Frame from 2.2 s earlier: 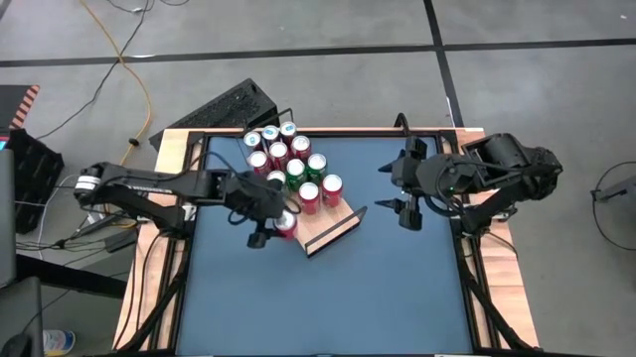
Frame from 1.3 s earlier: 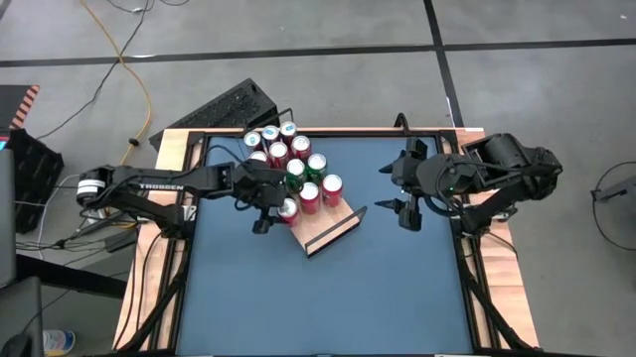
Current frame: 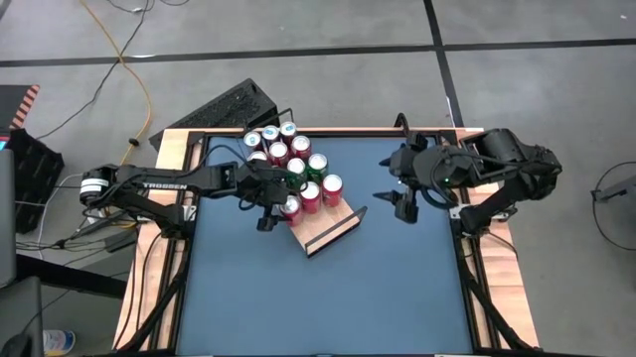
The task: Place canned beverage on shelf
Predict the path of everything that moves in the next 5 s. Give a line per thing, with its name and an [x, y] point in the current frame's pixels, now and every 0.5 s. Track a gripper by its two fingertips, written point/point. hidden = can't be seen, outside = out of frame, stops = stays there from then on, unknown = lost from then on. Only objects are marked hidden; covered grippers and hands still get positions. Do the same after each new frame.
robot's left gripper: [296, 196]/[292, 219] [292, 192]/[290, 215] [287, 194]/[288, 216] [277, 184]/[281, 206] [250, 144]/[247, 158] [212, 136]/[203, 162] [215, 145]/[210, 169] [219, 156]/[217, 174] [235, 171]/[232, 186] [244, 200]/[235, 220] [246, 207]/[237, 228]
robot's right gripper: [374, 194]/[380, 166] [374, 194]/[380, 166] [374, 195]/[380, 168] [374, 202]/[376, 173] [384, 179]/[385, 146] [444, 146]/[448, 115] [477, 153]/[476, 126] [488, 148]/[486, 127] [477, 158]/[473, 143] [453, 171]/[453, 154] [415, 198]/[416, 179]

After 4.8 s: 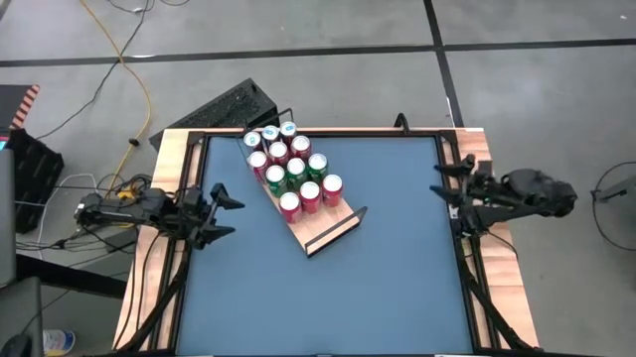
robot's left gripper: [245, 207]/[235, 229] [242, 215]/[228, 238] [249, 221]/[237, 242] [252, 223]/[243, 242] [252, 218]/[246, 235] stops
robot's right gripper: [431, 185]/[433, 167] [402, 210]/[401, 192] [398, 200]/[402, 183] stops

